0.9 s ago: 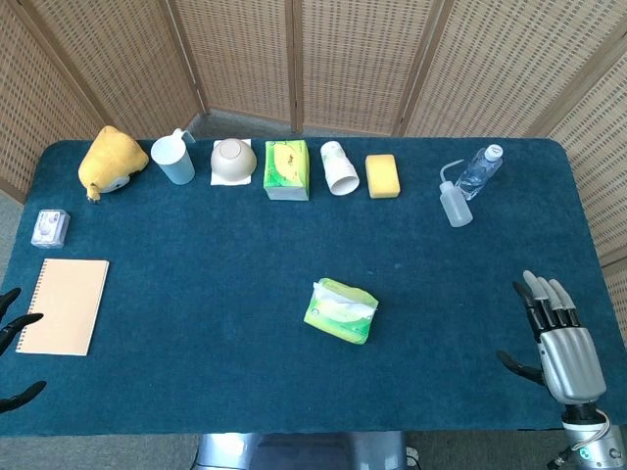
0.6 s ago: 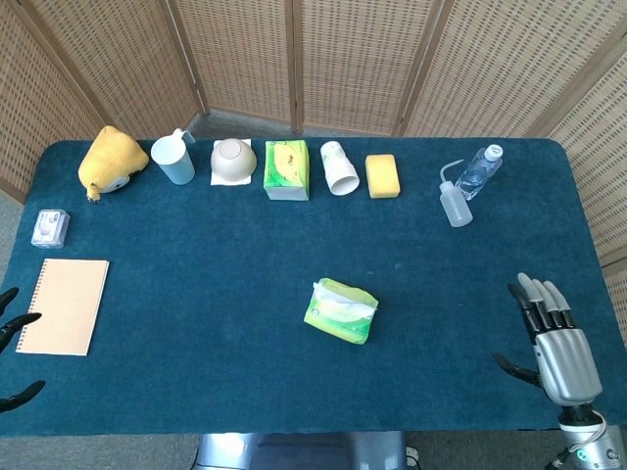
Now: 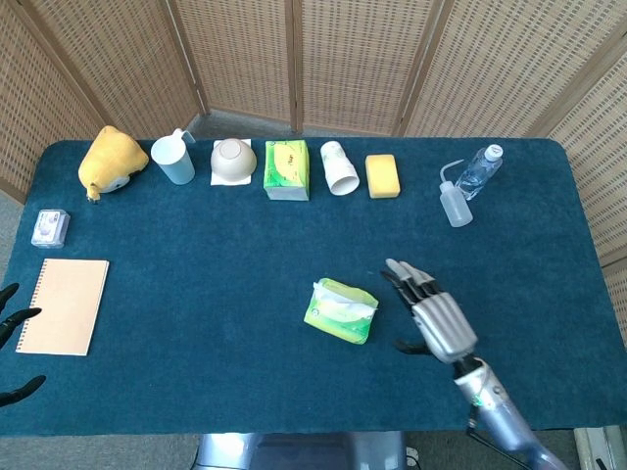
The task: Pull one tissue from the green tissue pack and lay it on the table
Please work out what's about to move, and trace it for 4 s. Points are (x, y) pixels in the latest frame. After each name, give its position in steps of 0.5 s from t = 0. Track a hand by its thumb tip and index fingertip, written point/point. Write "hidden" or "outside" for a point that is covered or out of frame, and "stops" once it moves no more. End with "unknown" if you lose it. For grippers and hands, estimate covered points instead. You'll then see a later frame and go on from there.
white tissue: (344, 303) (344, 303) (340, 296) (286, 295) (241, 330) (225, 360) (238, 325) (244, 309) (244, 309)
left robot hand: (46, 377)/(41, 309) (36, 373)/(29, 305) (34, 371)/(26, 304) (34, 372)/(25, 304) (32, 373)/(23, 305) (30, 373)/(22, 305) (31, 373)/(23, 305) (36, 376)/(30, 307) (43, 378)/(39, 310)
right robot hand: (395, 344)/(381, 272) (354, 322)/(347, 278) (351, 306)/(347, 287) (305, 326)/(301, 306) (260, 354)/(258, 336) (239, 370)/(230, 340) (266, 340)/(247, 281) (343, 312)/(325, 242) (410, 311)/(399, 242)

